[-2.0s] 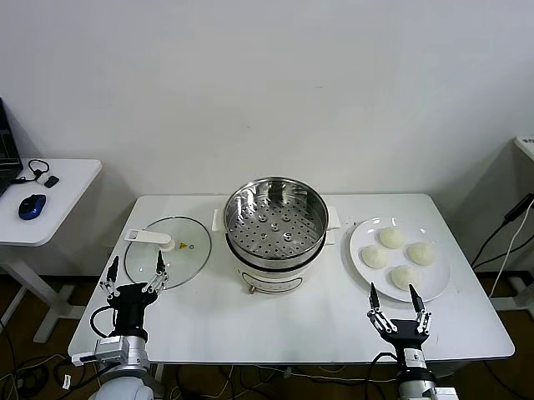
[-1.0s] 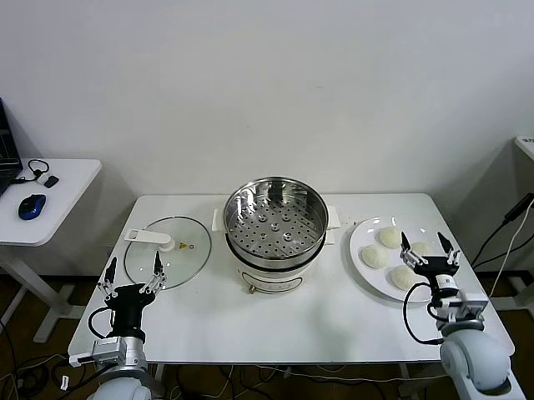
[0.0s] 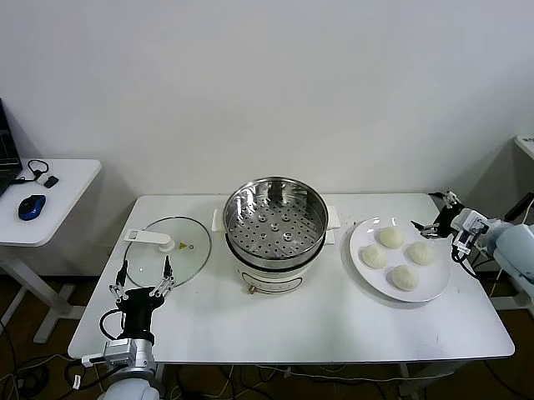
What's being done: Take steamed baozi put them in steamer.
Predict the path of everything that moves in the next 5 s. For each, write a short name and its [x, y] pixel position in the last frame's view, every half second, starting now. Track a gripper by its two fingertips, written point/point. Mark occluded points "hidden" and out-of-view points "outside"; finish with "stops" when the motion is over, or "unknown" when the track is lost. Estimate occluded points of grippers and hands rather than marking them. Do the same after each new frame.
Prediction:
white baozi: [391, 238] [391, 238] [391, 238] [391, 237] [390, 237] [389, 236] [389, 236] [390, 237] [390, 235] [378, 226] [346, 210]
robot's left gripper: [125, 259]/[165, 253] [130, 262]/[170, 257] [128, 266]/[167, 261] [130, 268]/[168, 263] [127, 269]/[165, 265] stops
robot's right gripper: [420, 202]/[406, 230] [402, 217]/[401, 246] [396, 214]/[400, 240] [397, 217]/[403, 242] [390, 224]/[395, 249] [388, 226]/[392, 250] [389, 226]/[393, 250] [387, 229]/[391, 251] [388, 228]/[391, 249] [386, 210]/[391, 229] [345, 182]/[357, 201]

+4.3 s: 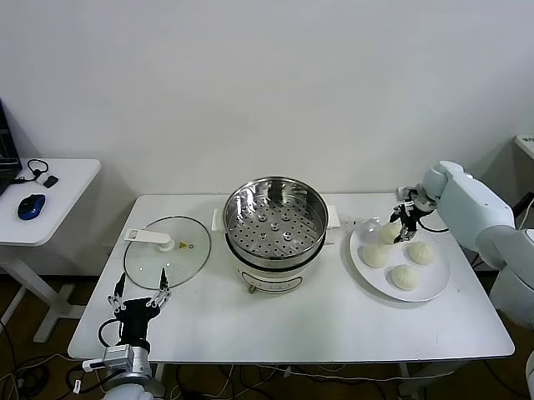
white baozi: [390, 233] [359, 217] [327, 201] [295, 185] [278, 197] [273, 203] stops
robot's left gripper: [123, 271]/[161, 266] [122, 270]/[161, 265] [124, 271]/[162, 266] [125, 271]/[163, 266] [119, 274]/[158, 268] [119, 273]/[158, 268] [114, 274]/[154, 268] [118, 273]/[158, 268] [120, 274]/[159, 269] [117, 276]/[156, 271] [113, 279]/[152, 273]
robot's right gripper: [389, 222]/[392, 241] [366, 191]/[374, 211] [314, 177]/[332, 195] [276, 184]/[299, 195] [261, 199]/[284, 208] [260, 200]/[284, 211] [264, 188]/[291, 201] [289, 160]/[309, 185] [343, 183]/[355, 210] [371, 215]/[379, 241] [373, 235]/[381, 261]

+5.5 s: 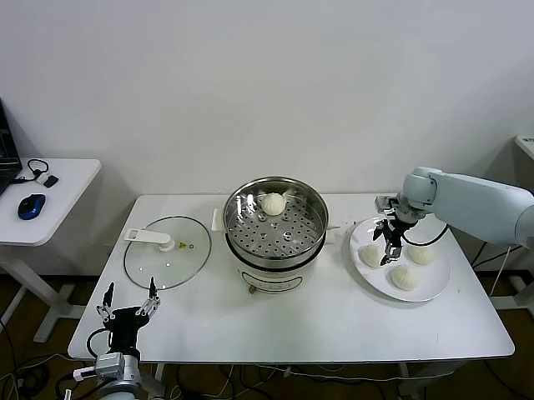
white baozi: [374, 256] [373, 256] [373, 255] [373, 248] [363, 224] [332, 198] [294, 194] [265, 205] [249, 215] [246, 222] [245, 224]
robot's left gripper: [111, 281]/[150, 275] [111, 280]/[150, 275] [111, 281]/[150, 275] [110, 280]/[149, 274] [115, 276]/[154, 270] [118, 273]/[157, 269] [120, 271]/[159, 267] [121, 271]/[160, 266] [123, 270]/[161, 265] [118, 271]/[157, 266] [117, 270]/[156, 266]
robot's right gripper: [372, 243]/[378, 268] [370, 245]/[375, 270] [370, 248]/[375, 270] [372, 247]/[375, 261] [358, 212]/[365, 227] [325, 190]/[332, 207] [277, 186]/[282, 203] [251, 201]/[256, 219] [245, 211]/[249, 230] [242, 206]/[246, 233] [272, 195]/[279, 222]

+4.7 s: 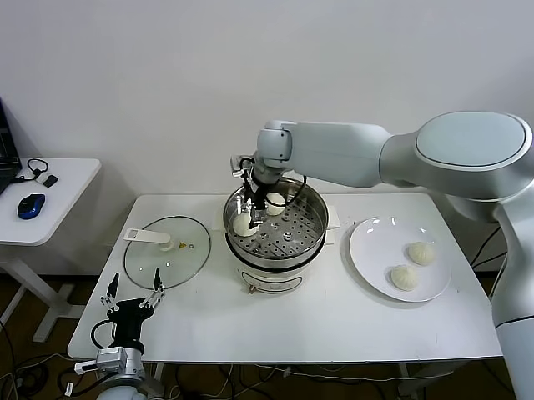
white baozi: [405, 277] [405, 277] [405, 277] [405, 277] [405, 277] [405, 277] [404, 276] [397, 251] [360, 210] [301, 205] [277, 225]
robot's right gripper: [246, 203]/[251, 230] [301, 194]/[310, 221] [369, 220]/[382, 247] [399, 248]/[412, 276] [398, 262]/[409, 289] [397, 266]/[407, 293] [396, 270]/[403, 289] [386, 245]/[396, 264] [346, 208]/[362, 225] [287, 206]/[307, 218] [263, 228]/[285, 236]

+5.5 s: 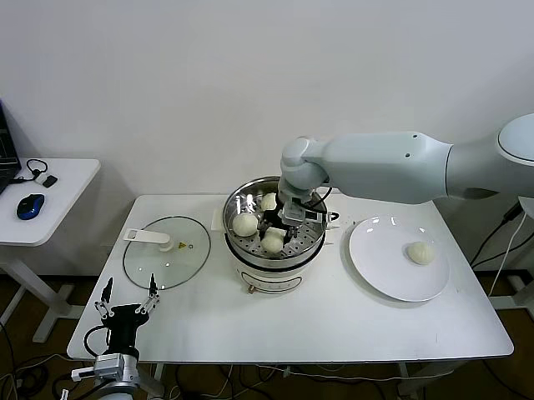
white baozi: [421, 252] [421, 252] [421, 252] [421, 252] [421, 252] [421, 252] [421, 252] [421, 252] [421, 252] [422, 252] [412, 218]
robot's left gripper: [110, 275]/[151, 271] [110, 274]/[151, 270] [113, 272]/[153, 268] [117, 272]/[157, 268] [115, 274]/[155, 270] [116, 279]/[156, 275] [118, 281]/[158, 278] [118, 281]/[158, 279] [119, 281]/[159, 279] [121, 280]/[161, 278] [123, 277]/[163, 274]
robot's right gripper: [259, 244]/[281, 249] [256, 244]/[287, 252] [275, 218]/[307, 230] [337, 197]/[359, 221] [391, 215]/[408, 241] [410, 227]/[425, 253] [422, 237]/[436, 263] [420, 241]/[431, 266] [417, 242]/[428, 268] [420, 246]/[427, 263] [410, 213]/[418, 232]

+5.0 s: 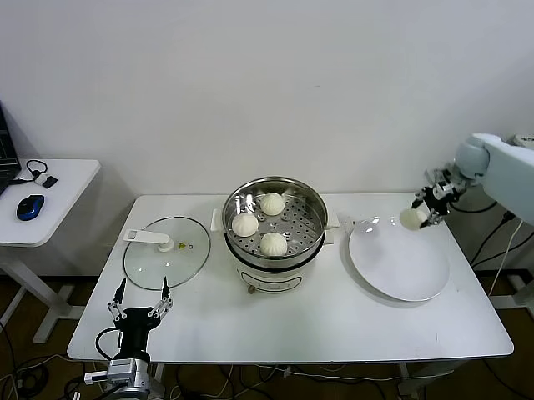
white baozi: [412, 218] [363, 188] [315, 199] [301, 215] [293, 226] stops
robot's left gripper: [123, 277]/[163, 274] [131, 270]/[171, 268] [126, 270]/[165, 267] [124, 271]/[162, 267] [120, 270]/[159, 266] [116, 268]/[156, 263] [116, 266]/[157, 262] stops
robot's right gripper: [410, 213]/[418, 232] [362, 182]/[369, 202] [316, 192]/[320, 212] [298, 212]/[301, 230] [293, 210]/[297, 235] [307, 195]/[313, 222] [336, 173]/[336, 202] [351, 166]/[335, 192] [319, 158]/[291, 180] [399, 205]/[363, 209] [434, 252]/[394, 249]

